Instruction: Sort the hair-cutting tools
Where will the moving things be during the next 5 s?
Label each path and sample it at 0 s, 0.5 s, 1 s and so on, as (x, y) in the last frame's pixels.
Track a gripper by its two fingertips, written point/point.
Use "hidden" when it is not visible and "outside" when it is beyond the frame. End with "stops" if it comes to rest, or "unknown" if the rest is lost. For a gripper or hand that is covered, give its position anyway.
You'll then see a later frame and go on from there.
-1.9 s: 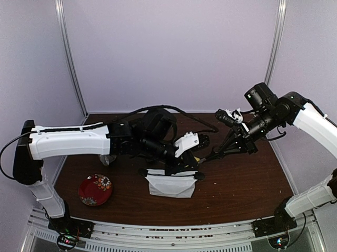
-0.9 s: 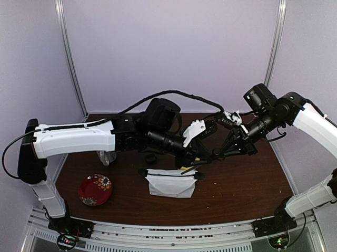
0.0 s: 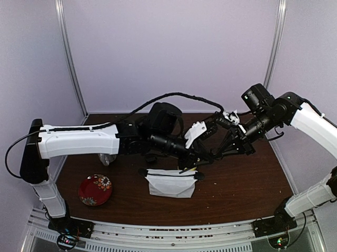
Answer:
black-handled scissors: (198, 163) (197, 163) (180, 160) (179, 160) (182, 155) (187, 158) (188, 164) (181, 171) (181, 169) (186, 165) (188, 165)
robot's left gripper: (211, 157)/(212, 162) (211, 158)/(212, 159) (190, 155)/(190, 157) (186, 156)/(186, 158) (187, 152)/(187, 153) (196, 153)/(196, 154) (197, 160)/(197, 161) (192, 169)/(192, 170) (187, 167)/(187, 168) (197, 161)/(197, 162) (197, 157)/(197, 159)
robot's right gripper: (218, 155)/(217, 154) (218, 155)/(217, 153) (211, 150)/(214, 145) (204, 170)/(207, 168) (201, 178)/(201, 178) stops

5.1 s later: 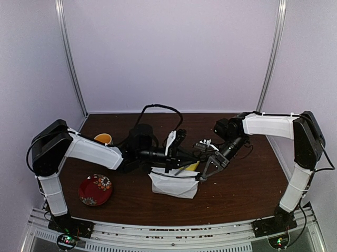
black-handled scissors: (189, 165) (184, 171) (176, 177) (171, 178) hidden hidden hidden hidden hidden hidden hidden
robot's left gripper: (196, 160)/(196, 161) (193, 167)/(193, 168) (182, 177)/(182, 178) (177, 177)/(176, 178) (176, 174)/(176, 175) (173, 172)/(173, 179) (144, 107)/(160, 127) (127, 121)/(148, 129) (134, 153)/(145, 154) (141, 166)/(148, 166) (143, 170)/(143, 170)
robot's right gripper: (203, 177)/(203, 177) (203, 177)/(203, 177) (204, 177)/(204, 177) (204, 177)/(204, 177) (204, 176)/(204, 176) (205, 176)/(205, 175) (217, 153)/(219, 151) (225, 136)/(233, 122) (217, 155)/(221, 148) (208, 178)/(210, 172) (203, 176)/(203, 176)

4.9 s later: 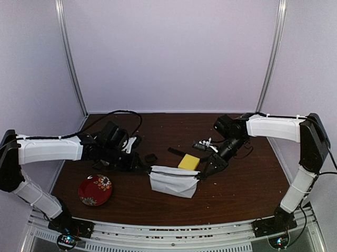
white zippered pouch: (174, 181) (167, 181) stops
long black comb: (215, 156) (215, 156) (215, 156) (215, 156) (215, 156) (215, 156) (215, 156) (216, 157) (214, 152) (211, 145) (208, 137)
robot's left gripper: (144, 169)/(145, 169) (135, 172)/(135, 172) (127, 158)/(135, 158) (128, 151)/(136, 151) (123, 150)/(131, 150) (120, 152)/(129, 152) (119, 153)/(128, 153) (119, 153)/(128, 154) (120, 153)/(128, 153) (132, 153)/(140, 155) (166, 133)/(176, 137)
robot's right gripper: (203, 176)/(204, 175) (197, 173)/(197, 173) (205, 162)/(207, 158) (214, 150)/(215, 141) (211, 156)/(209, 149) (209, 161)/(206, 154) (208, 161)/(206, 156) (207, 161)/(206, 157) (212, 163)/(211, 160) (210, 156)/(210, 153) (199, 122)/(200, 119)

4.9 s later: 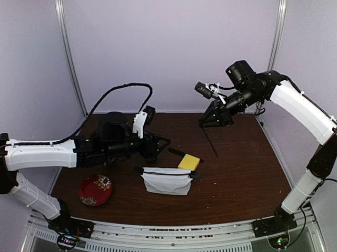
long black comb: (209, 139) (204, 128) (205, 124) (205, 128) (190, 137) (164, 149) (168, 159) (172, 163) (178, 163) (183, 163) (187, 166)
robot's left gripper: (161, 137)/(170, 142) (196, 122)/(206, 126) (202, 121)/(203, 121) (204, 124)/(205, 124) (189, 133)/(189, 133) (163, 147)/(163, 148) (169, 161)/(169, 161) (176, 159)/(176, 159) (181, 160)/(181, 160) (186, 162)/(186, 162) (189, 163)/(189, 163)
robot's right gripper: (200, 125)/(200, 122) (197, 114)/(199, 112) (198, 112)/(201, 109) (207, 106)/(212, 101) (221, 148)/(226, 142) (214, 163)/(218, 160) (202, 176)/(204, 175) (198, 178)/(200, 178) stops

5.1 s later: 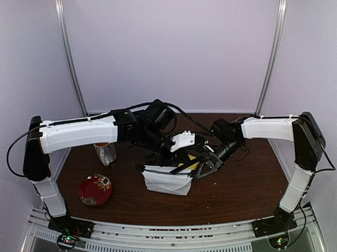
white zippered pouch: (167, 180) (169, 181) (171, 183) (175, 188) (178, 191) (177, 191) stops
long black comb: (187, 165) (181, 174) (176, 182) (177, 184) (179, 185) (181, 185) (181, 185) (181, 184) hidden hidden hidden
robot's left gripper: (189, 163)/(189, 163) (183, 170)/(183, 170) (181, 187)/(181, 187) (180, 193)/(180, 193) (177, 184)/(177, 184) (176, 188)/(177, 188) (176, 186)/(176, 186) (175, 186)/(175, 186) (174, 181)/(176, 185) (153, 157)/(161, 166) (135, 174)/(145, 174)
robot's right gripper: (198, 177)/(198, 177) (198, 177)/(198, 177) (202, 178)/(202, 178) (205, 179)/(205, 179) (205, 179)/(205, 179) (206, 180)/(206, 180) (207, 180)/(207, 180) (207, 180)/(207, 180) (207, 180)/(207, 180) (210, 176)/(211, 172) (208, 179)/(209, 176)

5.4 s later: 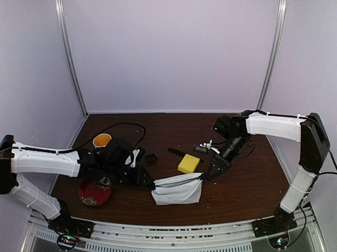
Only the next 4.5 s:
white zippered pouch: (177, 189) (177, 189) (177, 188) (175, 185) (169, 180) (167, 177) stops
robot's left gripper: (148, 181)/(153, 181) (149, 181)/(154, 181) (150, 184)/(154, 182) (146, 181)/(147, 181) (140, 176)/(140, 176) (136, 144)/(146, 144) (132, 117)/(151, 122) (111, 106)/(134, 112) (114, 129)/(133, 136) (120, 134)/(138, 141)
robot's right gripper: (207, 179)/(208, 178) (205, 179)/(206, 177) (204, 179)/(205, 178) (205, 176)/(205, 176) (198, 173)/(198, 173) (204, 158)/(206, 154) (207, 137)/(213, 123) (197, 118)/(206, 105) (185, 145)/(189, 137) (183, 158)/(187, 150)

